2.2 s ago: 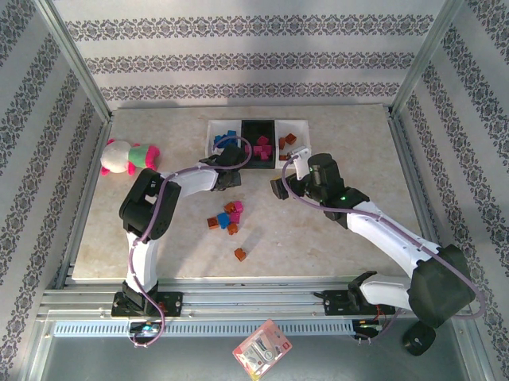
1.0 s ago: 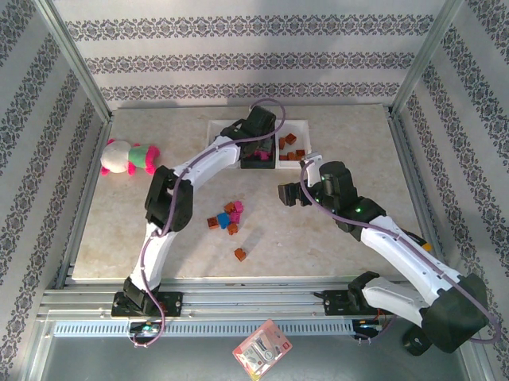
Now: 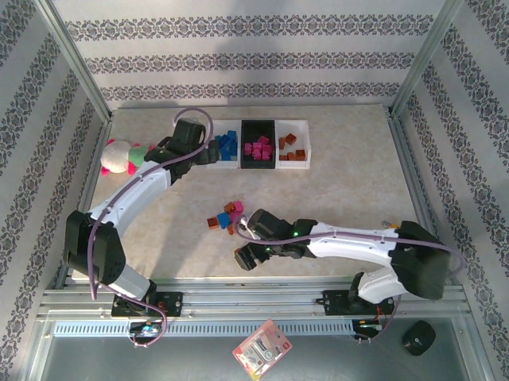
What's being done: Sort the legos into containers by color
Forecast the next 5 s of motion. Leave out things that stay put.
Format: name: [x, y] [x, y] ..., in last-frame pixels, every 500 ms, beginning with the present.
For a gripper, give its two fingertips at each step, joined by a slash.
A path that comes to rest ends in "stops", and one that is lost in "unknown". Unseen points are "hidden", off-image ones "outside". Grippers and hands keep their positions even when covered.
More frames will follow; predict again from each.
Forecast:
orange lego brick: [240, 254] hidden hidden hidden hidden hidden [296, 144] [296, 144] [296, 144] hidden hidden
robot's left gripper: [182, 151]/[211, 148] [173, 160]/[202, 156] [173, 164]/[202, 162] [184, 180]/[212, 178] [187, 184]/[216, 182] [201, 204]/[228, 204] [186, 221]/[213, 214] [168, 220]/[193, 207] [167, 221]/[194, 210] [185, 220]/[212, 214] [193, 219]/[220, 213]
robot's right gripper: [241, 257]/[260, 242] [235, 260]/[247, 250] [246, 238]/[252, 234] [288, 155]/[295, 154] [291, 140]/[310, 140] [275, 167]/[297, 160] [245, 226]/[265, 214] [226, 232]/[244, 223] [233, 231]/[241, 227] [273, 179]/[282, 177] [291, 140]/[303, 141]

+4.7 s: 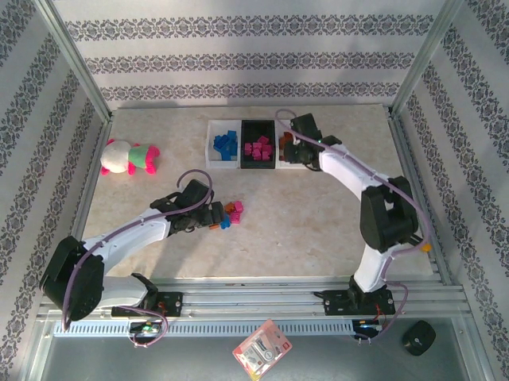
orange lego brick: [230, 208] [230, 208] [230, 208] [230, 208] hidden hidden [229, 197] [229, 197] [229, 197] [229, 197] hidden
pink lego brick: [238, 206] [238, 206] [238, 206] [238, 206] hidden hidden hidden hidden hidden [266, 137] [266, 137]
pink lego brick: [235, 217] [235, 217] [235, 217] [236, 215] [240, 211] [243, 212] stops
robot's left gripper: [190, 220]/[218, 214] [191, 219]/[218, 212] [173, 213]/[198, 201] [170, 216]/[196, 204] [170, 217]/[195, 206] [170, 218]/[196, 207] [174, 218]/[200, 208] [182, 207]/[208, 204] [194, 190]/[218, 193] [221, 183]/[238, 189] [228, 196]/[233, 198]
robot's right gripper: [289, 154]/[298, 154] [287, 142]/[304, 142] [245, 210]/[262, 198] [236, 225]/[253, 213] [239, 197]/[256, 191] [250, 205]/[265, 201] [252, 201]/[257, 200] [257, 152]/[261, 151] [252, 141]/[270, 137] [273, 155]/[295, 151] [285, 161]/[307, 158]

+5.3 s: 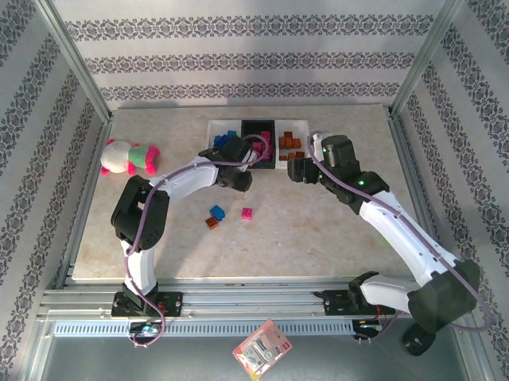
pink lego brick: [247, 214] [247, 214] [247, 214] [247, 214] [247, 214] hidden hidden hidden hidden hidden [262, 146]
robot's left gripper: [240, 183]/[245, 185] [280, 138]/[285, 140] [283, 135]/[301, 140] [254, 133]/[281, 139] [186, 184]/[213, 181] [170, 202]/[198, 196] [173, 200]/[201, 196] [182, 202]/[210, 202] [199, 203]/[223, 212] [214, 210]/[227, 216] [217, 186]/[227, 190]
robot's right gripper: [292, 164]/[315, 161] [306, 171]/[329, 170] [302, 180]/[325, 179] [273, 221]/[293, 211] [247, 221]/[263, 210] [241, 215]/[250, 209] [240, 196]/[248, 191] [248, 143]/[257, 140] [249, 145]/[270, 138] [263, 161]/[284, 153] [263, 166]/[285, 157]

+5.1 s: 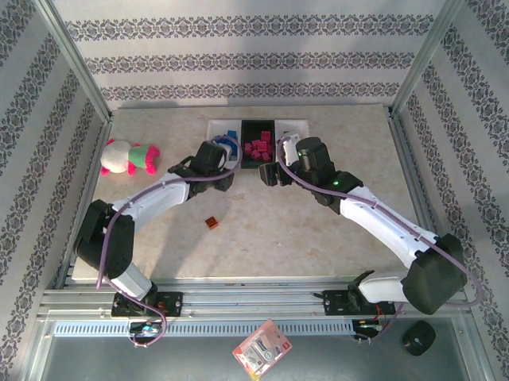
orange lego brick: [212, 223] [212, 223] [212, 223] [212, 223] hidden hidden hidden hidden [284, 148] hidden [283, 149]
robot's left gripper: [217, 174]/[227, 177] [225, 129]/[235, 131] [220, 124]/[242, 126] [195, 125]/[223, 126] [155, 162]/[184, 158] [147, 167]/[177, 162] [172, 173]/[201, 174] [224, 180]/[248, 196] [238, 179]/[260, 195] [198, 161]/[225, 171] [143, 181]/[172, 181]
robot's right gripper: [263, 167]/[285, 159] [264, 172]/[285, 164] [264, 174]/[286, 165] [233, 210]/[251, 196] [207, 229]/[223, 213] [208, 224]/[215, 217] [236, 190]/[243, 186] [279, 146]/[287, 145] [279, 136]/[291, 135] [292, 137]/[320, 133] [332, 178]/[360, 178]

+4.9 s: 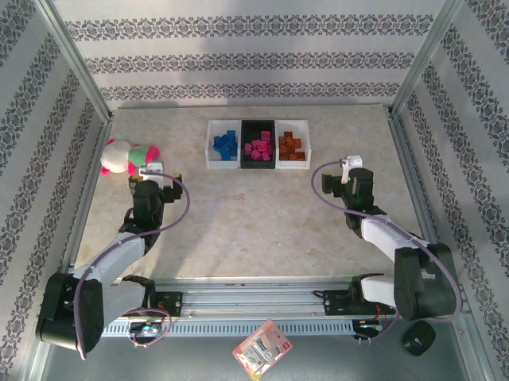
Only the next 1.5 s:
robot's left gripper: [143, 174]/[173, 174] [151, 186]/[177, 187] [148, 179]/[175, 178] [154, 176]/[180, 178]

